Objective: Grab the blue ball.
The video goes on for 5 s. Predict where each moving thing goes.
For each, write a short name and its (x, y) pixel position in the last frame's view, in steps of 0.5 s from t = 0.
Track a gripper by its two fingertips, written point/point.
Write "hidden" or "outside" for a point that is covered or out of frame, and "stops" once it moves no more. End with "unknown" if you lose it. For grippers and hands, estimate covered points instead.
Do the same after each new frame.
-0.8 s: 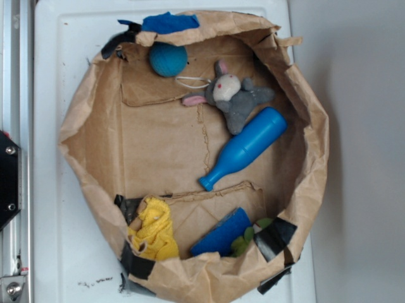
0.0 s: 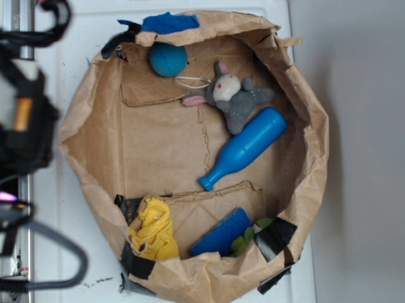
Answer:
robot's right gripper: (48, 119)/(25, 218) (145, 91)/(108, 167) (175, 74)/(144, 144) (179, 76)/(148, 145) (179, 76)/(148, 145) (199, 68)/(165, 125) (189, 73)/(149, 123) (201, 96)/(155, 139) (224, 85)/(182, 125) (227, 71)/(185, 110) (201, 59)/(157, 94)

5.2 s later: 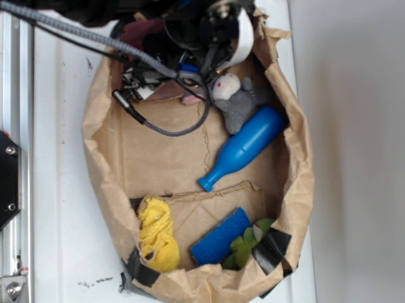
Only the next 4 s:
robot's right gripper: (198, 56)/(154, 91) (194, 53)/(151, 89) (205, 45)/(166, 84) (201, 51)/(172, 81) (193, 63)/(177, 80) (193, 66)/(180, 79) (182, 64)/(171, 76) (149, 76)/(135, 92) (145, 80)/(132, 99)

